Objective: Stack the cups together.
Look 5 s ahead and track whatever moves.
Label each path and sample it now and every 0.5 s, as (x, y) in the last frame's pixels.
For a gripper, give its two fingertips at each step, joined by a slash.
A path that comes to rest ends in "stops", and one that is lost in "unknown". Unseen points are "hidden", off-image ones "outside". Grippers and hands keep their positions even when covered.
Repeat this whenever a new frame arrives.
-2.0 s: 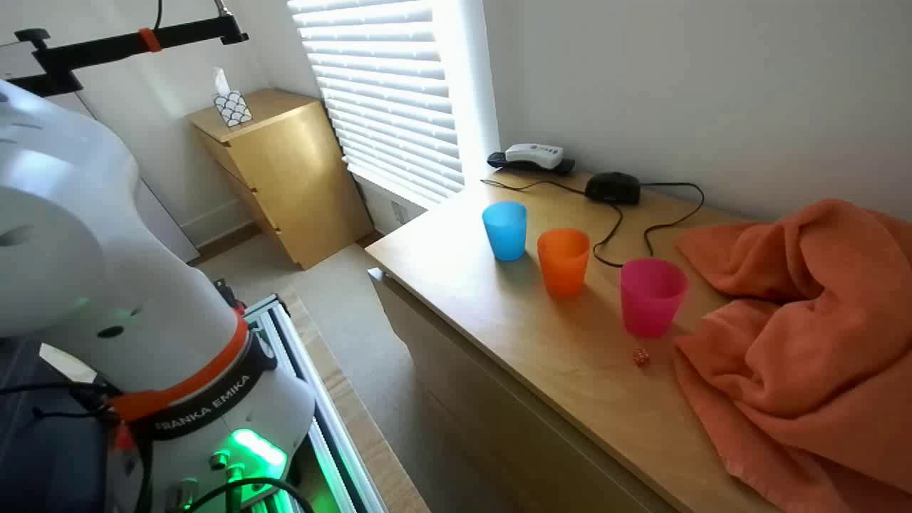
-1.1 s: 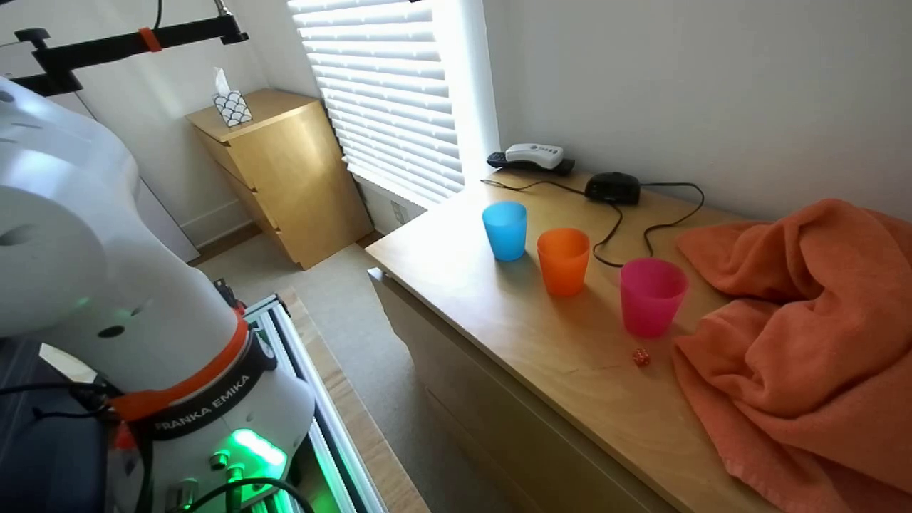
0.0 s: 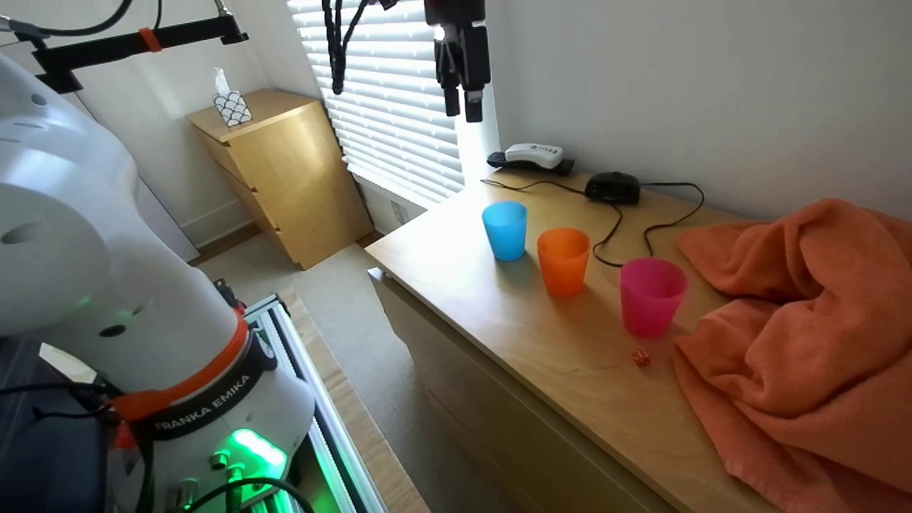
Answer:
blue plastic cup: (506, 231) (506, 231) (506, 231) (506, 231) (506, 231) (506, 231) (506, 231) (512, 231) (528, 213) (541, 181) (549, 180)
gripper: (476, 121)/(455, 116) (477, 119)/(457, 115) (494, 152)/(473, 140) (500, 177)/(479, 161) (508, 189)/(487, 171) (514, 207)/(495, 185) (509, 221)/(495, 202) (514, 216)/(509, 210) (522, 199)/(521, 197) (539, 145)/(538, 144) (549, 154)/(548, 153)

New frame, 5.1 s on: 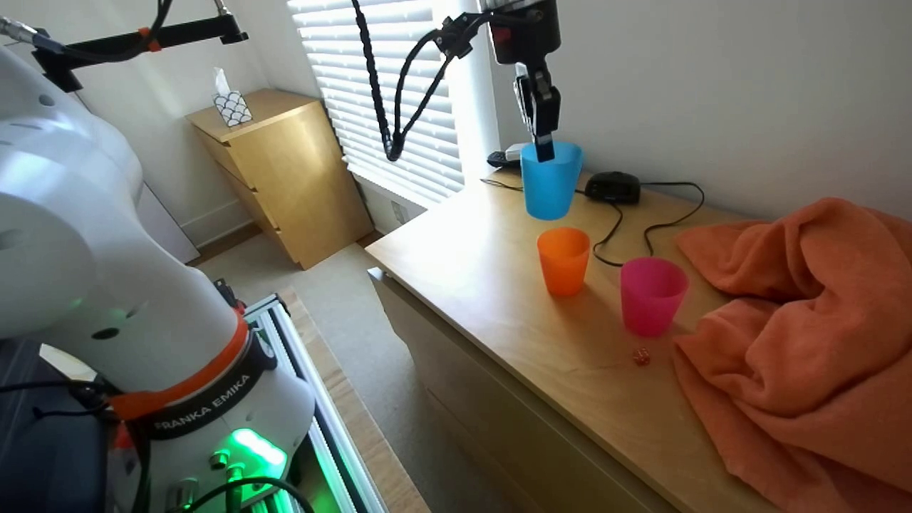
blue plastic cup: (550, 180) (547, 206) (563, 211) (569, 219) (565, 243) (563, 251) stops
gripper: (547, 159)/(546, 158) (543, 187)/(542, 186) (557, 192)/(556, 191) (564, 200)/(564, 199) (570, 211)/(563, 204) (591, 218)/(578, 197) (617, 257)/(613, 224) (606, 299)/(618, 260) (616, 315)/(634, 272) (626, 325)/(643, 285) (634, 320)/(640, 306)

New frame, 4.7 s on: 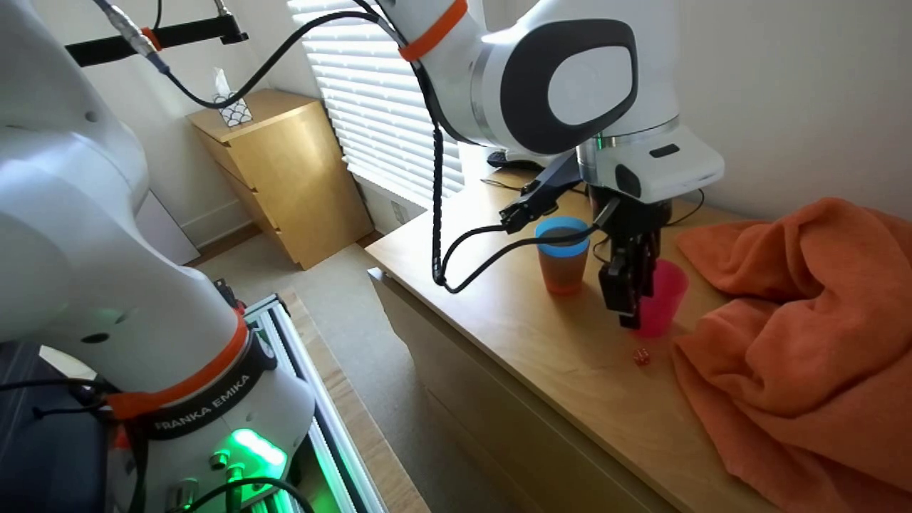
pink plastic cup: (653, 296) (649, 297) (654, 281) (620, 239) (586, 197) (561, 174) (559, 190) (560, 205) (565, 207) (566, 212) (565, 222)
gripper: (630, 325)/(642, 296) (640, 311)/(642, 307) (647, 290)/(647, 288) (638, 200)/(638, 198) (581, 164)/(581, 163) (554, 173)/(555, 172) (557, 189)/(557, 188) (553, 208)/(553, 207) (561, 207)/(561, 205) (562, 211)/(563, 210) (565, 212)/(570, 197)

